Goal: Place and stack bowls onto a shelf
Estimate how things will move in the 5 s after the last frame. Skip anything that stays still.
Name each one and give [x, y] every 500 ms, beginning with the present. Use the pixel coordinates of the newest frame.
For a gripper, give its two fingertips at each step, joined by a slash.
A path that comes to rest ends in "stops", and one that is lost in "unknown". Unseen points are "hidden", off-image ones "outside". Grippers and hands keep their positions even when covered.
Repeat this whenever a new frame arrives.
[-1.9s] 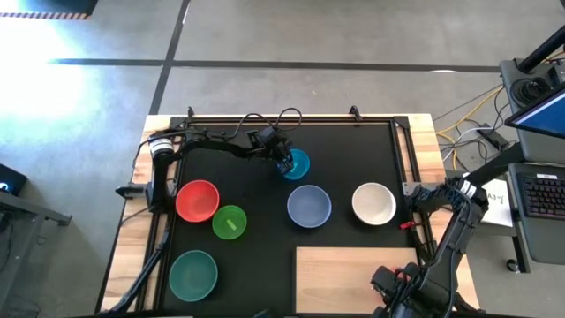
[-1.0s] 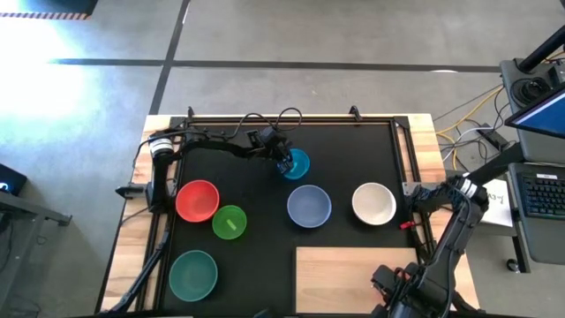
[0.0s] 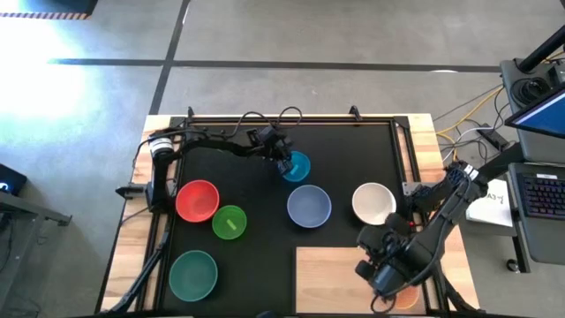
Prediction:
small cyan bowl: [294, 166] [301, 154] [309, 152] [313, 147] [315, 144] [318, 142] [324, 143] [331, 145] [337, 161] [339, 198] [356, 249]
left gripper: [285, 170]/[282, 174] [293, 160]/[290, 163] [299, 156]/[296, 160] [303, 153]/[299, 156] [304, 150]/[300, 153] [305, 147]/[301, 150] [305, 146]/[300, 151] [305, 146]/[296, 154] [301, 144]/[291, 153] [292, 139]/[283, 146] [286, 135]/[279, 141]
right gripper: [365, 256]/[378, 256] [339, 210]/[346, 222] [325, 155]/[330, 168] [316, 143]/[323, 155] [316, 144]/[322, 153] [317, 145]/[322, 151] [321, 148]/[325, 152] [327, 151]/[330, 154] [332, 165]/[336, 168] [336, 196]/[340, 199] [353, 241]/[358, 243]

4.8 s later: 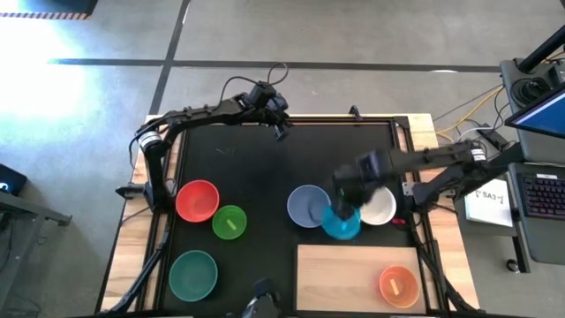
small cyan bowl: [341, 221] [375, 270] [392, 282] stops
small orange bowl: [399, 287] [399, 287] [397, 286] [391, 283] stops
left gripper: [286, 135]/[278, 141] [286, 135]/[279, 141] [287, 134]/[280, 141] [287, 134]/[280, 141] [287, 134]/[280, 141] [287, 134]/[280, 141] [287, 134]/[280, 141] [285, 137]/[278, 144] [276, 150]/[267, 156] [264, 173]/[254, 178] [257, 213]/[246, 217]
right gripper: [339, 215]/[343, 217] [371, 262]/[376, 265] [388, 276]/[392, 279] [385, 278]/[390, 281] [385, 278]/[389, 281] [385, 278]/[389, 281] [380, 276]/[389, 282] [377, 273]/[388, 280] [367, 260]/[379, 266] [359, 240]/[371, 247] [359, 237]/[371, 244]

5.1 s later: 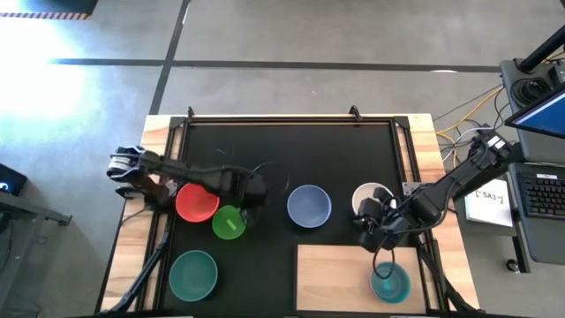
small green bowl: [230, 222] [230, 222] hidden hidden hidden [292, 186] [299, 202] [302, 219] [302, 225] stops
left gripper: [256, 221]/[245, 224] [249, 240]/[238, 242] [244, 235]/[236, 238] [257, 220]/[250, 223] [270, 204]/[265, 207] [282, 189]/[279, 192] [289, 202]/[285, 205] [290, 213]/[287, 215] [290, 216]/[287, 218] stops
right gripper: [359, 237]/[371, 244] [355, 233]/[366, 240] [355, 233]/[366, 240] [354, 229]/[365, 238] [353, 225]/[363, 235] [352, 221]/[362, 232] [347, 205]/[350, 222] [326, 210]/[339, 225] [317, 214]/[332, 227] [313, 226]/[324, 232] [316, 231]/[323, 233]

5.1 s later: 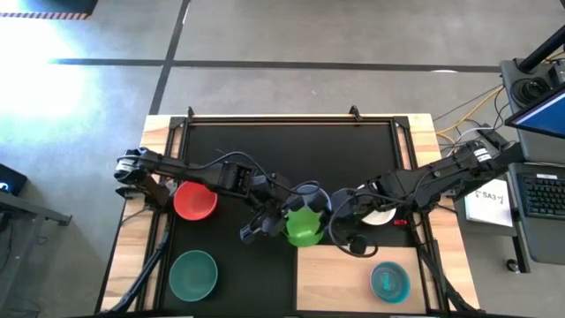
small cyan bowl: [390, 282] [390, 282] [390, 282] [390, 282] [390, 282] [390, 282] [390, 282] hidden [401, 298] [402, 303] [403, 307]
small green bowl: [305, 226] [307, 226] [311, 217] [326, 205] [355, 221] [381, 256] [392, 268] [396, 274] [400, 281] [407, 280] [410, 287]
small orange bowl: [388, 282] [388, 282] [388, 282] [388, 282] [388, 282] [388, 282] [388, 282] hidden [399, 297] [400, 302] [401, 307]
left gripper: [291, 217]/[288, 220] [295, 213]/[295, 224] [302, 204]/[302, 222] [305, 193]/[301, 212] [297, 192]/[292, 209] [294, 193]/[288, 210] stops
right gripper: [316, 232]/[322, 233] [319, 236]/[324, 235] [319, 229]/[324, 229] [327, 214]/[332, 215] [352, 228]/[356, 230] [376, 263]/[381, 265] [388, 278]/[392, 280] [393, 286]/[397, 288] [398, 294]/[402, 295] [405, 294]/[410, 296] [409, 300]/[413, 301]

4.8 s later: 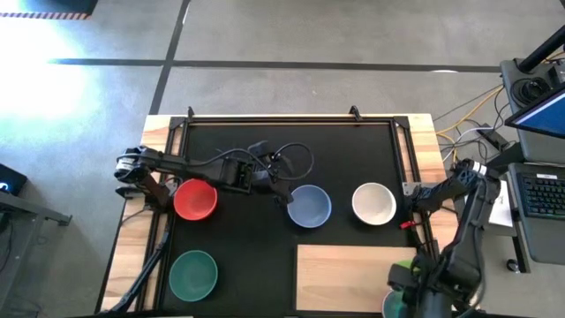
small green bowl: [411, 279] [409, 298] [405, 307] [405, 295] stops
small orange bowl: [401, 307] [401, 307] [401, 306] [403, 295] stops
white bowl: [373, 204] [373, 204] [373, 204] [373, 204] [373, 204] [373, 204] [373, 204] [373, 204] [373, 204] [373, 204] [360, 214]
right gripper: [410, 293]/[414, 295] [408, 309]/[412, 311] [407, 315]/[411, 316] [408, 308]/[412, 311] [407, 304]/[414, 310] [404, 299]/[415, 306] [381, 275]/[393, 281] [369, 249]/[380, 249] [361, 223]/[372, 216] [361, 221]/[367, 216] [357, 229]/[361, 226]

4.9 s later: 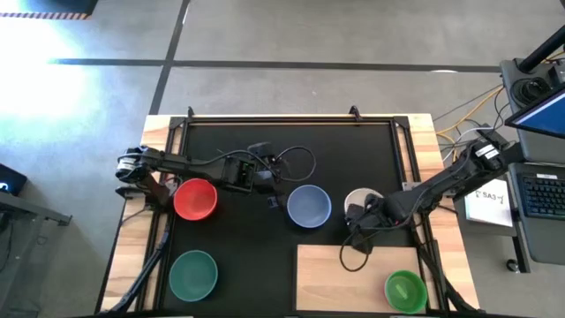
white bowl: [365, 208] [340, 237] [340, 260] [341, 275] stops
periwinkle blue bowl: [309, 206] [309, 206] [309, 206] [309, 206] [309, 206] [309, 206] [309, 206] [309, 206] [306, 207] [304, 197] [310, 183]
left gripper: [286, 194]/[280, 209] [285, 194]/[279, 209] [285, 194]/[279, 209] [285, 194]/[279, 209] [287, 197]/[280, 212] [293, 205]/[282, 217] [296, 211]/[284, 220] [297, 214]/[285, 221] [296, 216]/[291, 220] [299, 209]/[296, 213] [305, 196]/[302, 200]
right gripper: [360, 223]/[365, 220] [343, 254]/[347, 251] [348, 279]/[351, 275] [351, 296]/[355, 290] [353, 291]/[360, 284] [357, 275]/[367, 268] [356, 265]/[367, 258] [350, 256]/[360, 249] stops

